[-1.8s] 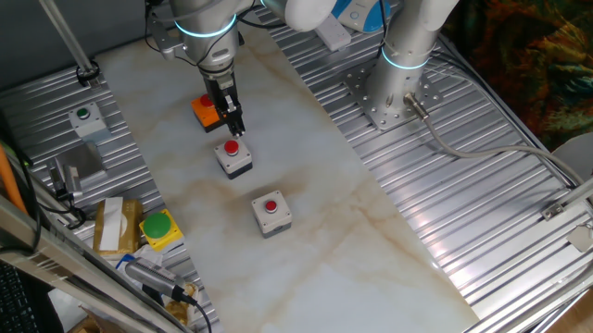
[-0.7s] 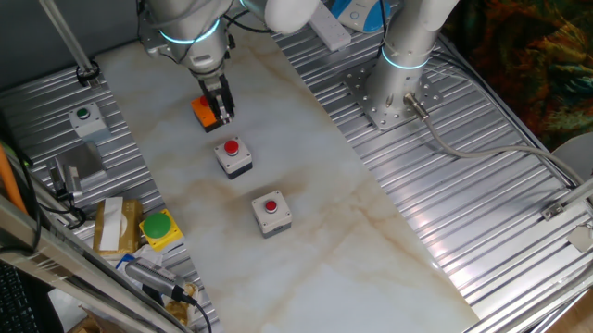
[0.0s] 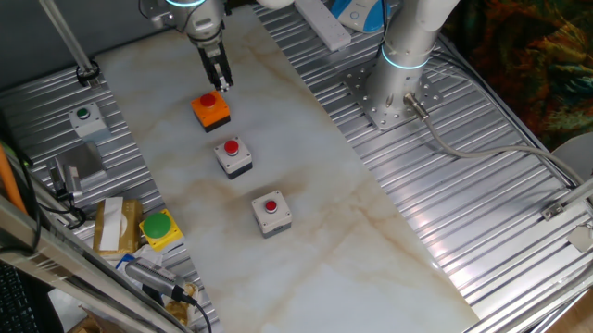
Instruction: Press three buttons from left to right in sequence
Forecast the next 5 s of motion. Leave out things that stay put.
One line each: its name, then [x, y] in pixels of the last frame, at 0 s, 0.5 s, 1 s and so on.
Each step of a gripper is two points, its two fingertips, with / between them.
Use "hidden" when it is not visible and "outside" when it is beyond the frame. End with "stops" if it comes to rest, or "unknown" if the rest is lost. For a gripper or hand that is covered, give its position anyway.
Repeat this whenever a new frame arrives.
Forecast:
gripper: [225, 92]/[225, 92] [223, 88]/[223, 88] [212, 89]/[212, 89] [204, 94]/[204, 94] [207, 95]/[207, 95] [209, 98]/[209, 98] [209, 102]/[209, 102] [209, 101]/[209, 101] [208, 96]/[208, 96] [202, 73]/[202, 73] [203, 84]/[203, 84]

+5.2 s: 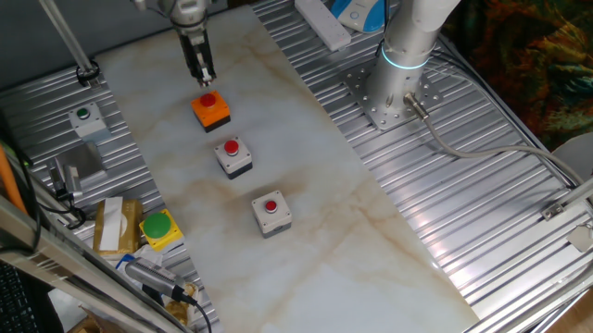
gripper: [206, 90]/[206, 90] [220, 113]/[220, 113] [226, 135]/[226, 135] [230, 140]/[230, 140] [230, 144]/[230, 144] [230, 145]/[230, 145] [230, 143]/[230, 143] [231, 138]/[231, 138] [238, 149]/[238, 149] [250, 171]/[250, 171] [259, 174]/[259, 174]

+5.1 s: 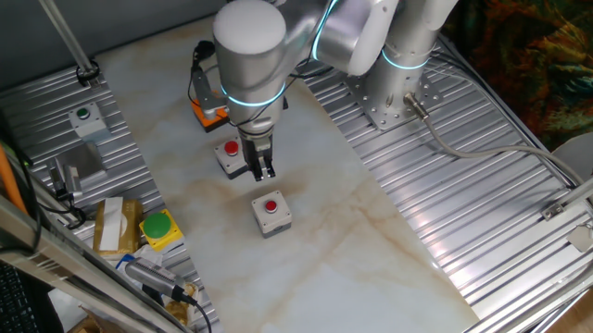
gripper: [259, 176]/[259, 176] [259, 174]/[259, 174] [252, 164]/[252, 164] [250, 162]/[250, 162] [251, 162]/[251, 162] [252, 165]/[252, 165] [251, 166]/[251, 166] [252, 166]/[252, 166] [252, 166]/[252, 166] [263, 186]/[263, 186] [264, 201]/[264, 201]

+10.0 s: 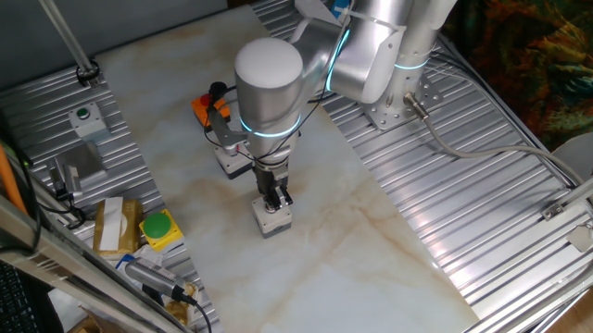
gripper: [273, 206]/[273, 206] [273, 205]/[273, 205] [273, 205]/[273, 205] [274, 205]/[274, 205] [274, 204]/[274, 204] [271, 203]/[271, 203] [272, 199]/[272, 199] [274, 194]/[274, 194] [271, 172]/[271, 172] [257, 161]/[257, 161] [255, 160]/[255, 160]

